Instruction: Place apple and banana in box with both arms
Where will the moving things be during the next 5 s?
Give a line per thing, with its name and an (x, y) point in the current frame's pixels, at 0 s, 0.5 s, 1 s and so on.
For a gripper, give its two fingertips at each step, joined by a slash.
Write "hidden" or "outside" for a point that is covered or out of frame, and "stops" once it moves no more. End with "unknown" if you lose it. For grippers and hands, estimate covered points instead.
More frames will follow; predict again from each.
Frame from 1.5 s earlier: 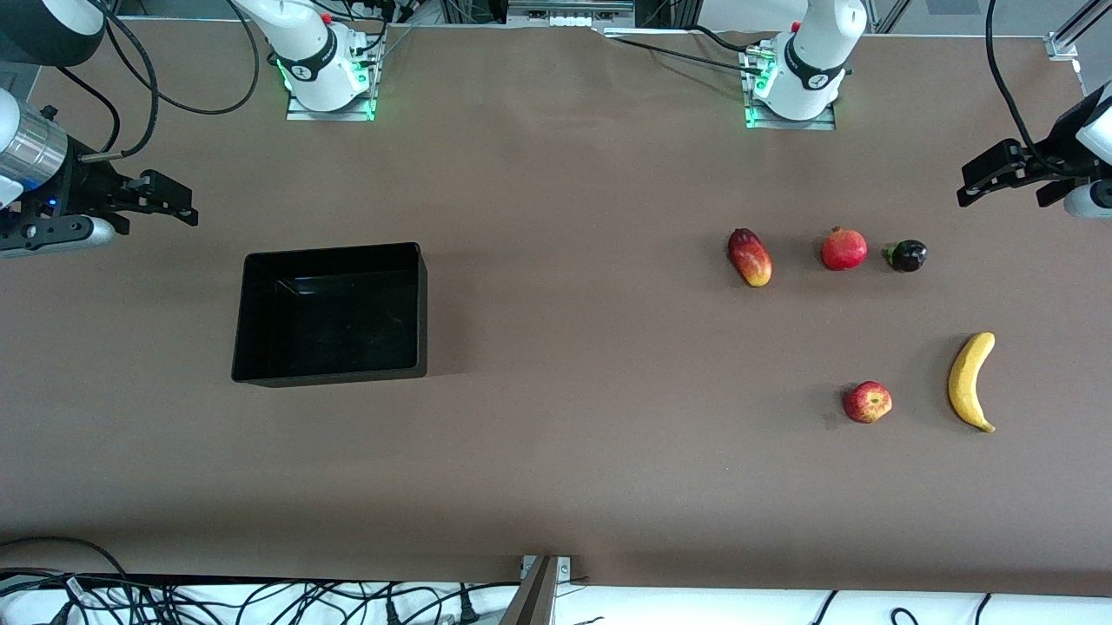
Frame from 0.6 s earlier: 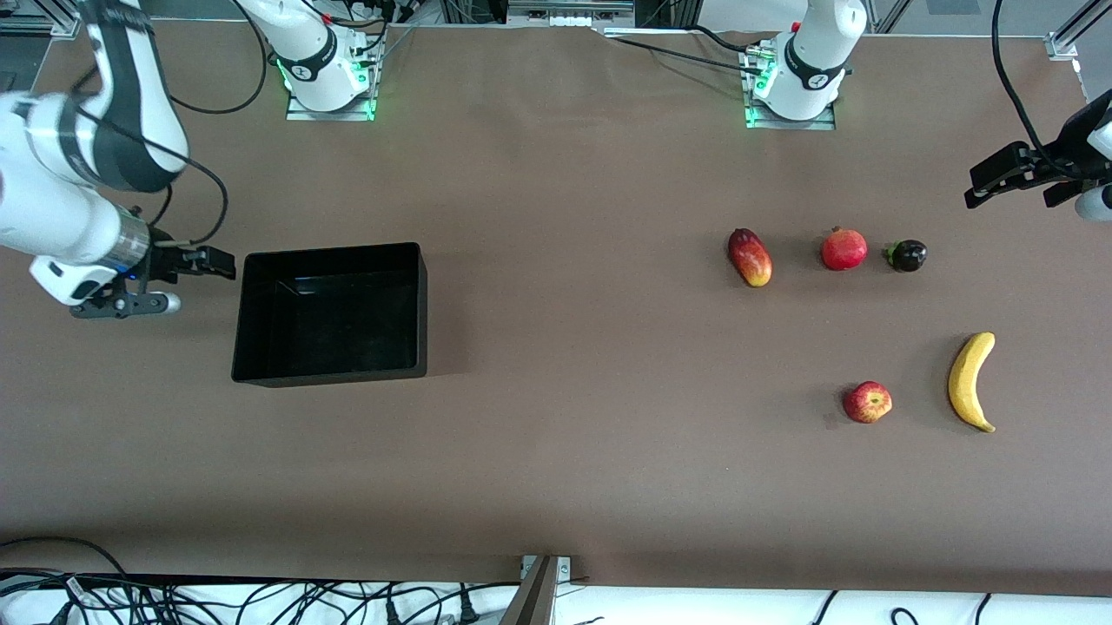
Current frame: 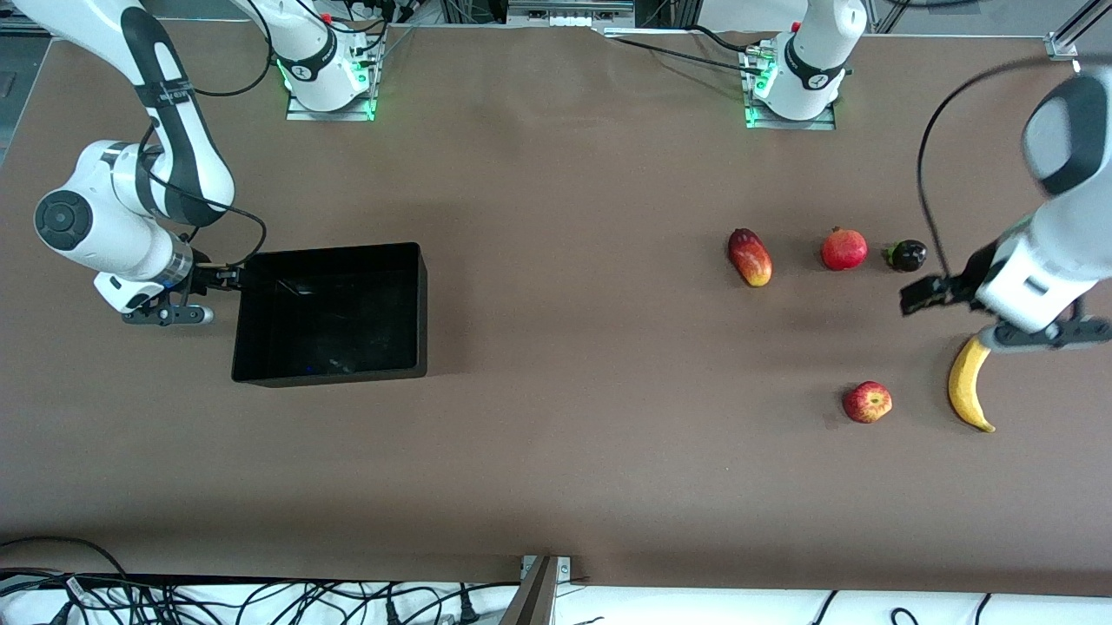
black box: (330, 314) (351, 317) (372, 321) (505, 318) (612, 321) (643, 320) stops
red-yellow apple: (867, 403) (867, 403) (867, 403) (867, 403) (867, 403) (850, 383) (822, 351) hidden hidden (620, 288) (619, 286)
robot's left gripper: (906, 308)/(968, 304) (870, 391)/(922, 385) (852, 414)/(900, 409) (850, 416)/(898, 411) (844, 409)/(884, 404) (838, 391)/(871, 385) (741, 334)/(776, 327) (665, 297)/(701, 296) (618, 294)/(651, 296) (601, 296)/(632, 297) (600, 295)/(635, 293)
robot's right gripper: (205, 289)/(252, 289) (237, 296)/(258, 296) (277, 311)/(279, 311) (414, 298)/(416, 298) (532, 297)/(535, 297) (555, 293)/(561, 293) (491, 315)/(532, 319) (281, 295)/(340, 300) (182, 219)/(242, 221) (161, 207)/(223, 206) (133, 211)/(201, 211)

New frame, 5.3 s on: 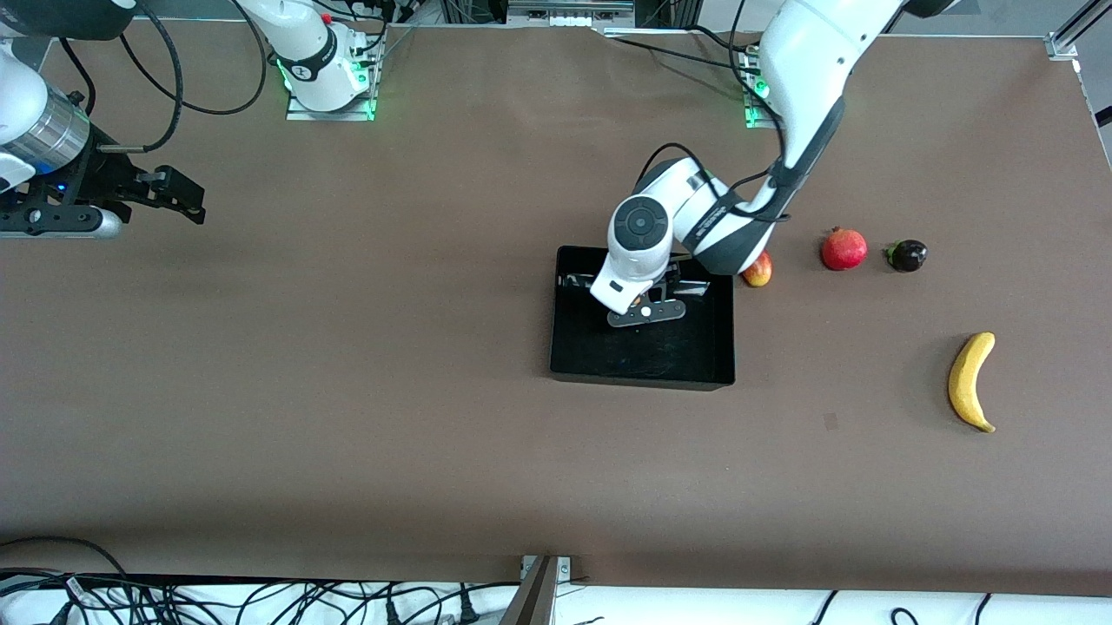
yellow banana: (970, 380) (970, 380) (970, 380) (970, 379) (974, 371) (978, 362) (915, 311) (774, 297) (701, 308) (687, 320) (685, 326)
robot's left gripper: (615, 292)/(660, 284) (740, 302)/(794, 302) (904, 337)/(960, 352) (958, 357)/(1013, 375) (936, 367)/(985, 384) (956, 352)/(975, 358) (889, 306)/(909, 310) (750, 288)/(768, 293) (670, 304)/(687, 307) (670, 318)/(686, 320) (664, 328)/(680, 329)

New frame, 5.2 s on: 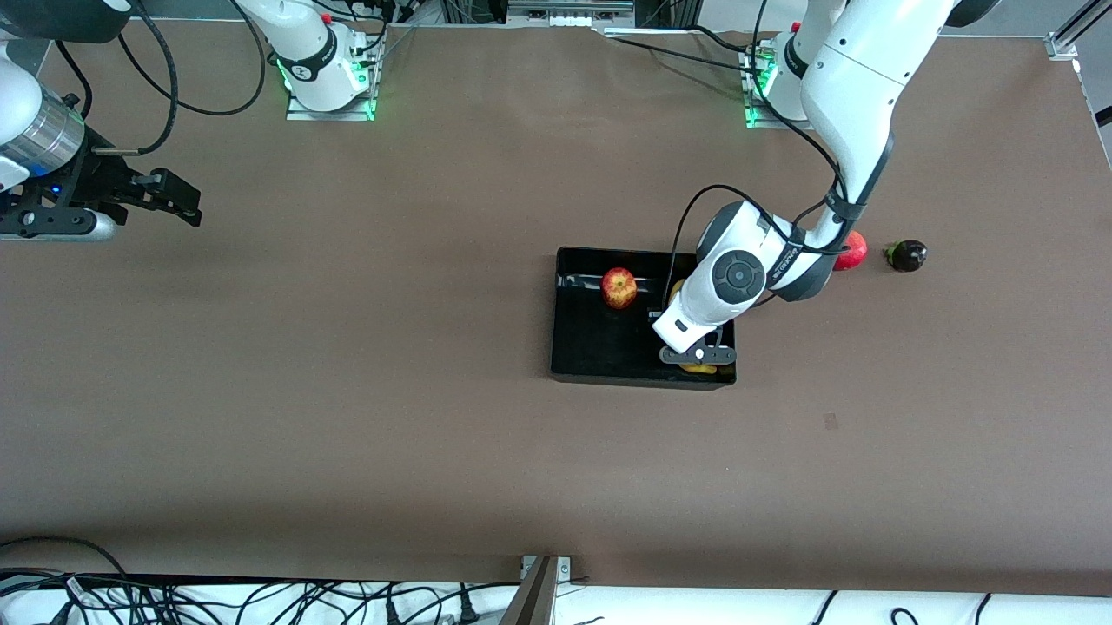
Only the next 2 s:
robot's left gripper: (660, 326)/(681, 326) (666, 312)/(713, 306) (761, 305)/(815, 301) (945, 276)/(1007, 284) (969, 200)/(1042, 211)

